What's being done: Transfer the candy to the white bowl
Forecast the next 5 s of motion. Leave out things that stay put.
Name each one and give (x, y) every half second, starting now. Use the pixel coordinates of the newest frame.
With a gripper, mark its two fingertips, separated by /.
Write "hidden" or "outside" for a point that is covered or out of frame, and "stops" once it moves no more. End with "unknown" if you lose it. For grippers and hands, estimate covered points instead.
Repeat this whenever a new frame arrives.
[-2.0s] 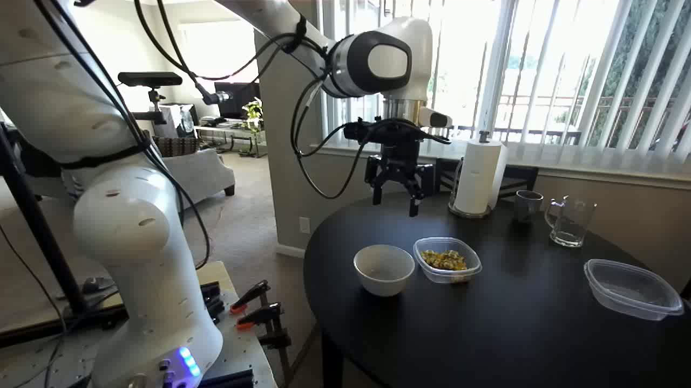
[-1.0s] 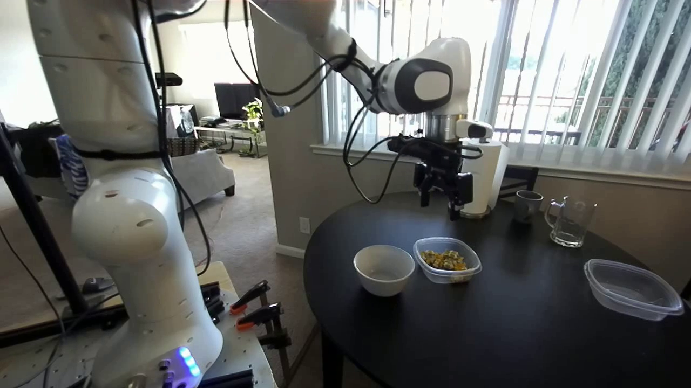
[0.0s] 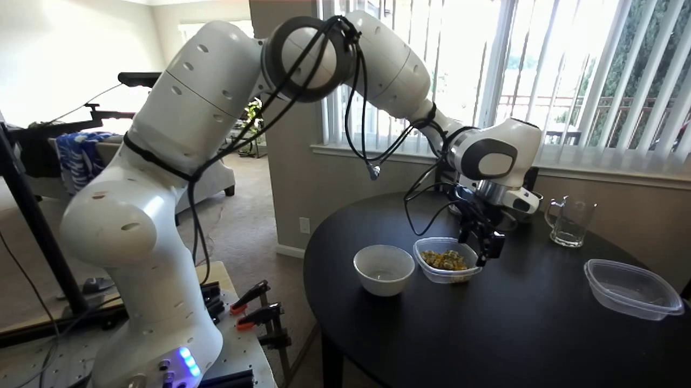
clear plastic container: (447, 260) (447, 260) (447, 260) (447, 260) (447, 260) (448, 265) (447, 265) (447, 264) (455, 251) (464, 257) (461, 264)
gold wrapped candy: (444, 261) (444, 261) (444, 261) (444, 261) (444, 261) (445, 266) (444, 267) (443, 266) (450, 255) (459, 262) (456, 272)
gripper: (479, 266)/(462, 245) (479, 279)/(464, 258) (480, 278)/(465, 257) (479, 290)/(465, 268) (471, 297)/(458, 278) (463, 296)/(458, 288) (464, 291)/(463, 289) (457, 285)/(456, 283) (464, 273)/(464, 271) (494, 289)/(494, 287) (469, 289)/(469, 288)

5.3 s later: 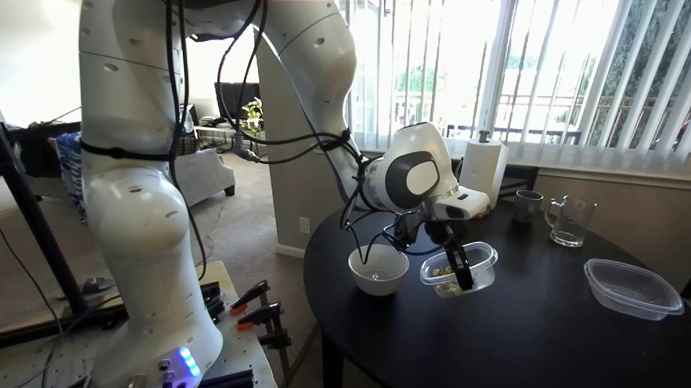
clear plastic container: (459, 269) (441, 239) (423, 208) (411, 199) (426, 224) (434, 227) (433, 228) (439, 248) (449, 291) (446, 315) (431, 296)
gold wrapped candy: (453, 279) (436, 251) (419, 222) (411, 210) (423, 234) (430, 239) (428, 240) (436, 261) (447, 312) (446, 341) (434, 323)
gripper: (468, 291)/(467, 289) (468, 293)/(467, 291) (434, 218)/(433, 218) (415, 207)/(415, 207) (427, 232)/(428, 232) (434, 230)/(434, 230) (433, 232)/(433, 232) (435, 237)/(435, 237) (455, 299)/(455, 299) (442, 325)/(443, 325) (427, 304)/(428, 305)

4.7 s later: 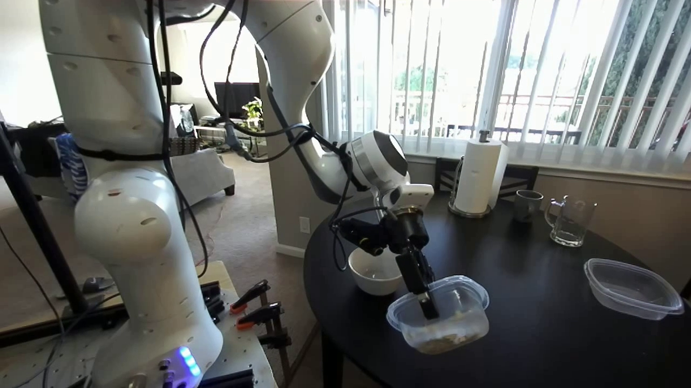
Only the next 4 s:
clear plastic container: (439, 314) (423, 281) (419, 253) (415, 225) (412, 214) (409, 218) (403, 219) (394, 217) (389, 217)
gold wrapped candy: (442, 341) (426, 308) (422, 281) (418, 255) (407, 250) (390, 263) (379, 272) stops
gripper: (435, 318)/(436, 318) (417, 285)/(418, 286) (400, 228)/(401, 229) (404, 203)/(405, 204) (406, 205)/(407, 206) (397, 205)/(398, 206) (392, 204)/(393, 206) (377, 199)/(379, 200) (375, 200)/(377, 201)

